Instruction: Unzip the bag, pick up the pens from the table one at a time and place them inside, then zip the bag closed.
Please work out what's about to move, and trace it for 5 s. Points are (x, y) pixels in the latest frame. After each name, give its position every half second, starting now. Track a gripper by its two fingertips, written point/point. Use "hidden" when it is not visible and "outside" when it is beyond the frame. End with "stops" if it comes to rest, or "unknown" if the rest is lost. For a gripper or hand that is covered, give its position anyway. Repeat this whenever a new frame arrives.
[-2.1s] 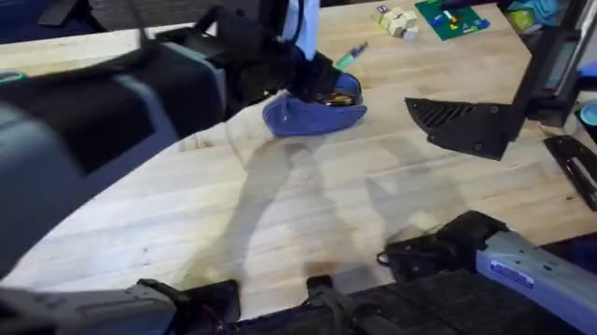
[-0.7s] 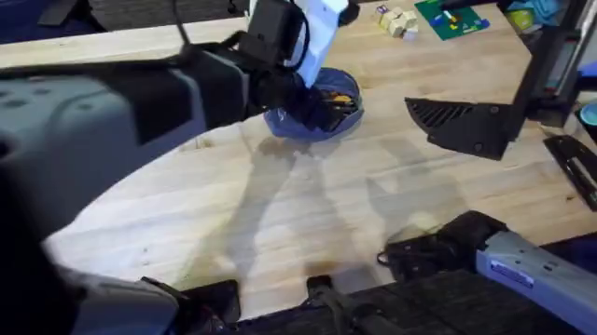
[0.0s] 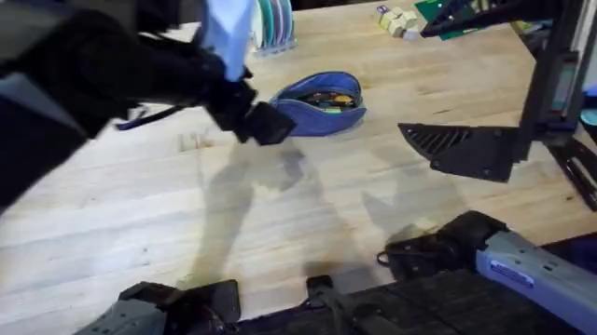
robot's left gripper: (255, 74)/(289, 113) (217, 83)/(248, 123) (216, 75)/(244, 120) (209, 80)/(231, 125) (212, 86)/(227, 127) (224, 92)/(236, 130) (227, 97)/(238, 134) stops
robot's right gripper: (400, 123)/(422, 33) (394, 138)/(409, 44) (380, 157)/(378, 62) (342, 110)/(361, 61) (311, 81)/(345, 79) (289, 97)/(331, 103) (258, 109)/(307, 108) (249, 118)/(295, 124) (251, 119)/(294, 127) (250, 106)/(285, 114) (266, 103)/(281, 106)

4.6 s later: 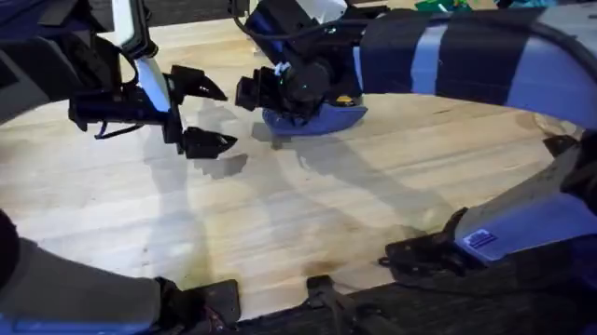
blue zippered pouch: (314, 104) (315, 106) (316, 107) (316, 108) (317, 108) (317, 109) (318, 109) (320, 111) stops
robot's left gripper: (227, 97)/(237, 133) (227, 97)/(237, 133) (227, 97)/(237, 133) (231, 94)/(241, 132) (257, 83)/(265, 122) (274, 96)/(281, 130) (278, 110)/(278, 110) (279, 111)/(279, 111) (282, 112)/(282, 112) stops
robot's right gripper: (254, 105)/(283, 112) (270, 103)/(279, 105) (266, 108)/(267, 108) (270, 98)/(270, 98) (270, 99)/(270, 99) (270, 99)/(270, 99) (287, 94)/(287, 94) (334, 87)/(334, 87) (372, 77)/(372, 77) (391, 89)/(391, 89) (392, 90)/(398, 94)

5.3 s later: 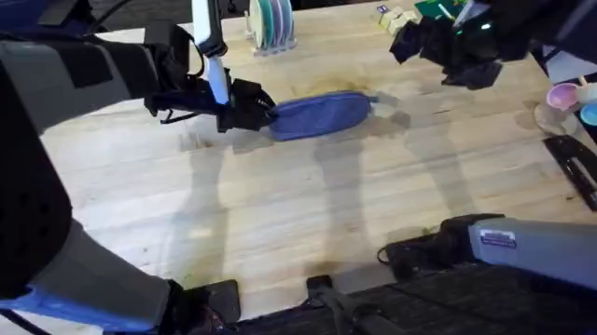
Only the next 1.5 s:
robot's left gripper: (279, 111)/(279, 111) (277, 97)/(282, 124) (275, 94)/(283, 129) (257, 71)/(271, 112)
robot's right gripper: (406, 58)/(446, 77) (416, 52)/(463, 66) (424, 74)/(476, 75) (423, 87)/(476, 84)

